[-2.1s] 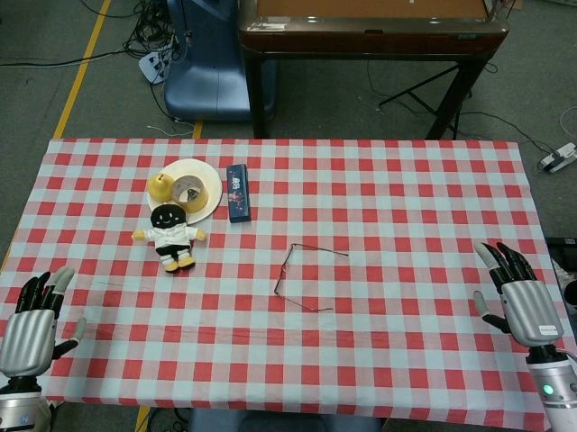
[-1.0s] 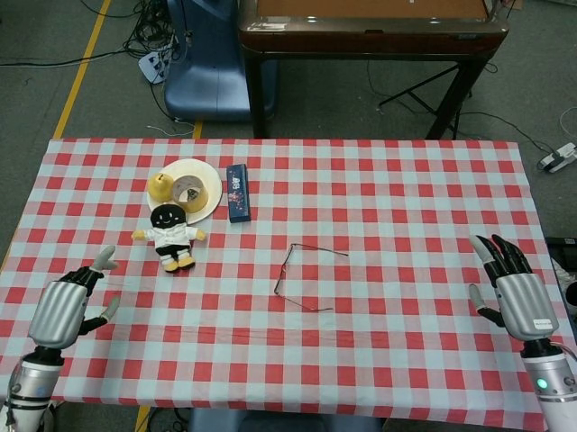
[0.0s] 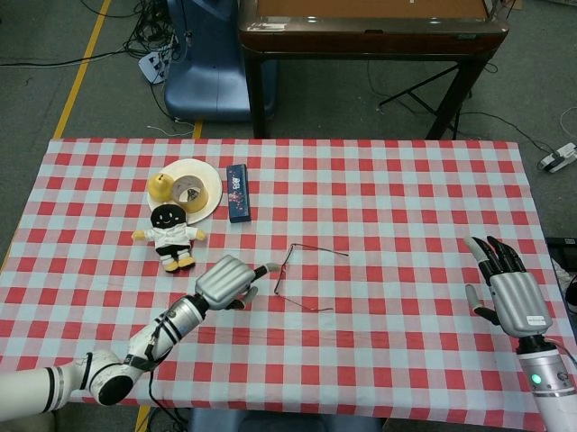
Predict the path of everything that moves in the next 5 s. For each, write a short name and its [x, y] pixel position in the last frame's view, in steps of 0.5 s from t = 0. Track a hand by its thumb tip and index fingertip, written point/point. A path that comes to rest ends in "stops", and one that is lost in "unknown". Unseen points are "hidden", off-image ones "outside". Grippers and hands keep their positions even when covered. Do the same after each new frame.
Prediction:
thin-framed eyeglasses: [302, 276] [302, 276] [302, 275] [294, 265] [270, 255] [270, 255] [270, 255] [272, 255] [275, 256] [275, 257] [268, 259]
left robot hand: [255, 289]/[279, 267] [276, 285]/[297, 264] [277, 277]/[295, 255] [265, 271]/[278, 247] [232, 266]/[244, 245] [227, 253]/[241, 226] [237, 244]/[250, 220] [263, 239]/[276, 217] [278, 238]/[290, 219] [283, 242]/[294, 228] [271, 249]/[282, 242]

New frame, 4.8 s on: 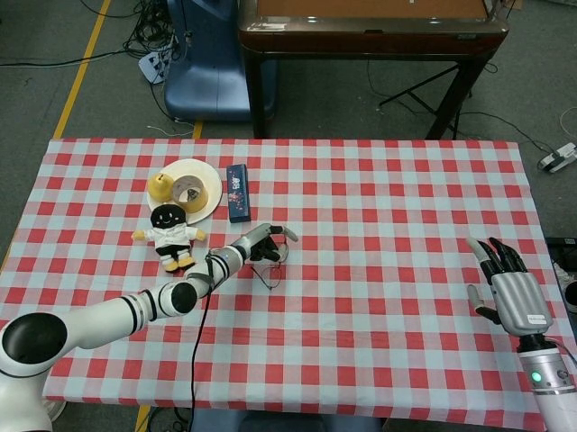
thin-framed eyeglasses: [274, 259] [258, 259] [251, 276] stops
left robot hand: [285, 247]/[297, 239] [251, 252]/[261, 247] [249, 259]/[261, 258] [243, 265]/[259, 255] [239, 271]/[253, 247] [228, 261]/[247, 250] [253, 257]/[262, 256] [254, 270]/[259, 269] [255, 274]/[260, 270] [223, 257]/[239, 246] [204, 269]/[232, 256]

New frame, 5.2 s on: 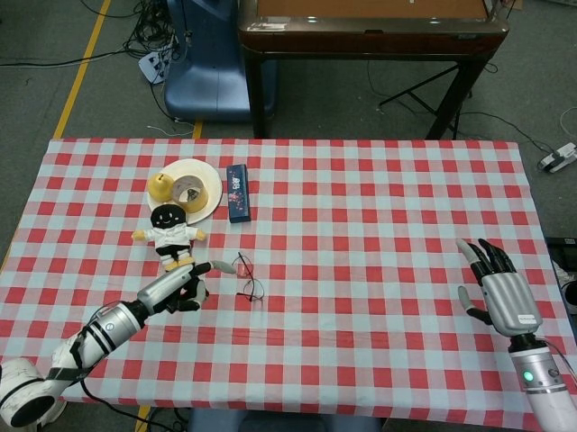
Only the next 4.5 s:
left robot hand: [202, 283]/[234, 271] [209, 307]/[243, 285] [226, 324]/[261, 302] [232, 321]/[264, 299] [229, 311]/[259, 288] [228, 302]/[255, 279] [225, 295]/[249, 272] [219, 295]/[242, 273] [220, 296]/[243, 274] [188, 276]/[206, 246]
right robot hand: [461, 287]/[458, 240] [470, 275]/[468, 228] [474, 268]/[474, 219] [477, 268]/[478, 218] [480, 270]/[481, 220] [480, 271]/[483, 222] [481, 273]/[485, 223] [481, 274]/[485, 224] [483, 274]/[487, 224] [481, 279]/[482, 229]

